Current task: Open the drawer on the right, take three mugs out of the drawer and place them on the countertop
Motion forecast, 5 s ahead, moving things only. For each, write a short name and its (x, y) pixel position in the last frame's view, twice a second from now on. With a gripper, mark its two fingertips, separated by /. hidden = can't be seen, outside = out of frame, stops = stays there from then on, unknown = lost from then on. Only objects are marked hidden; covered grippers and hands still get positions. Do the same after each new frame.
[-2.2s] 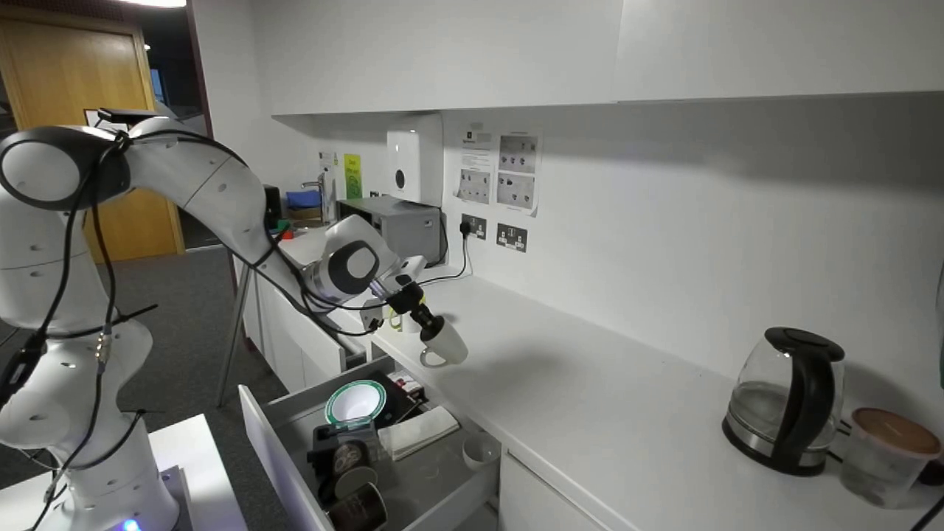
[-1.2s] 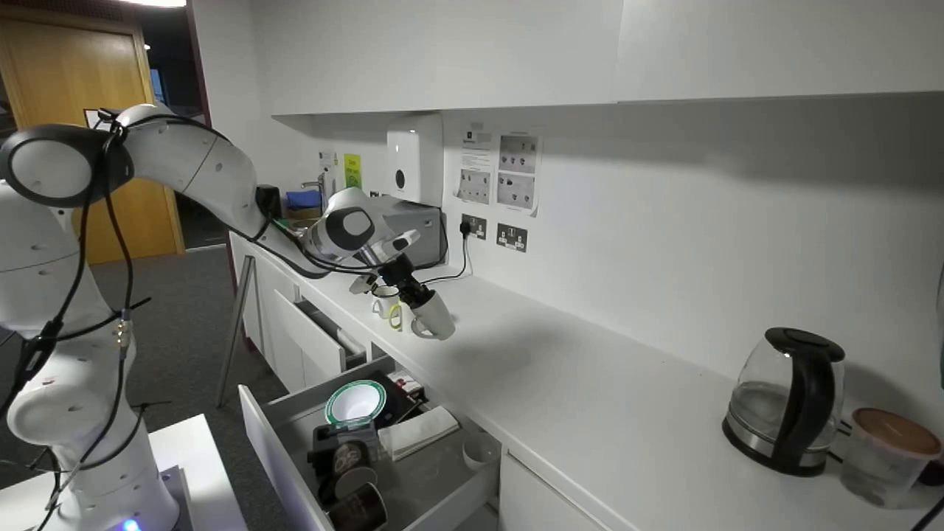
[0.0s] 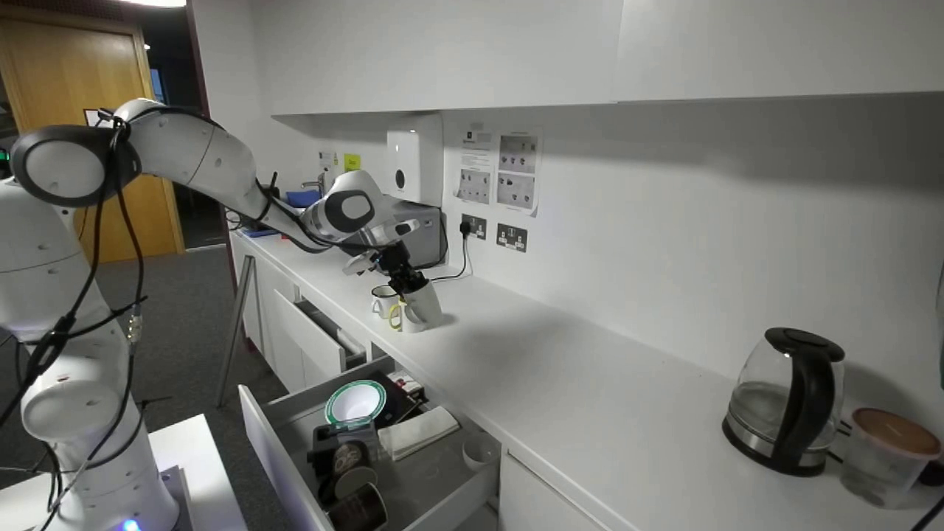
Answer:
white mug: (422, 305) (420, 302) (422, 299) (423, 297) (424, 299) (429, 302) (435, 307) (440, 313) (443, 319) (444, 324) (445, 330)
gripper: (423, 311)/(422, 312) (422, 307)/(420, 307) (423, 305)/(421, 305) (422, 302)/(420, 302) (423, 302)/(421, 302) (426, 305)/(423, 305) (432, 311)/(430, 311) (436, 319)/(434, 319) (438, 322)/(436, 322) (439, 327)/(437, 327) (439, 334)/(437, 334)

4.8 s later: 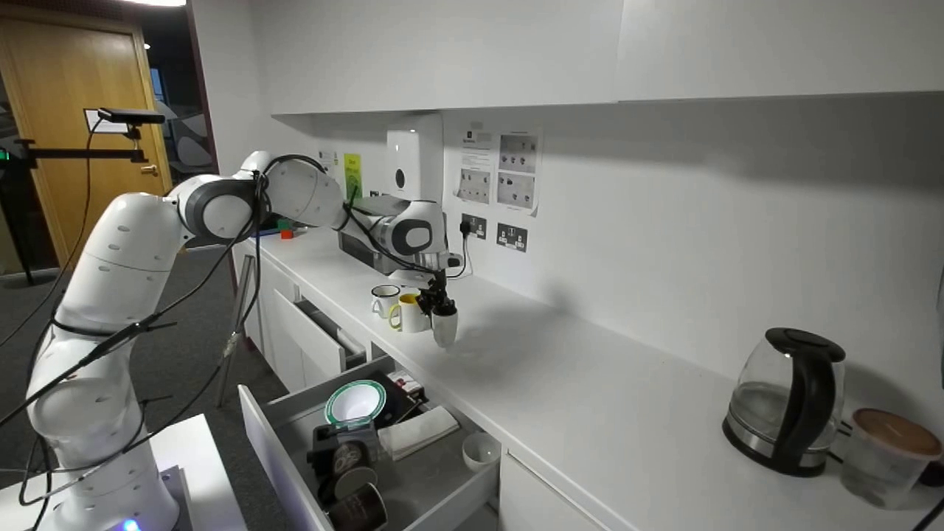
gripper: (439, 332)/(437, 331) (440, 337)/(438, 336) (441, 337)/(439, 336) (447, 335)/(436, 332) (455, 329)/(433, 323) (467, 318)/(444, 313) (482, 311)/(460, 304) (475, 328)/(457, 318) (452, 348)/(439, 334) (436, 377)/(422, 361) (440, 386)/(420, 371)

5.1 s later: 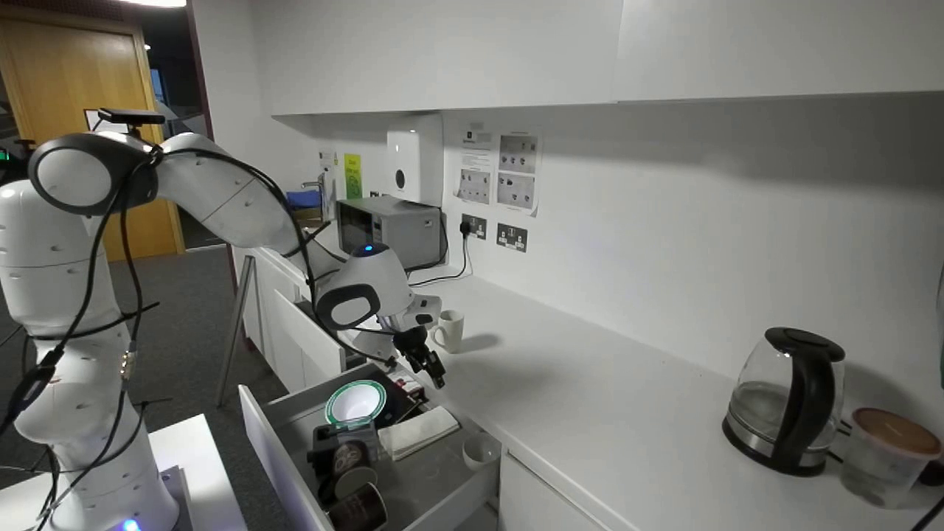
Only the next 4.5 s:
gripper: (441, 386)/(420, 372) (442, 396)/(417, 383) (442, 409)/(418, 394) (437, 411)/(415, 395) (437, 412)/(414, 396) (437, 412)/(414, 396) (427, 419)/(406, 400) (414, 429)/(399, 406) (409, 441)/(396, 415) (407, 444)/(394, 417)

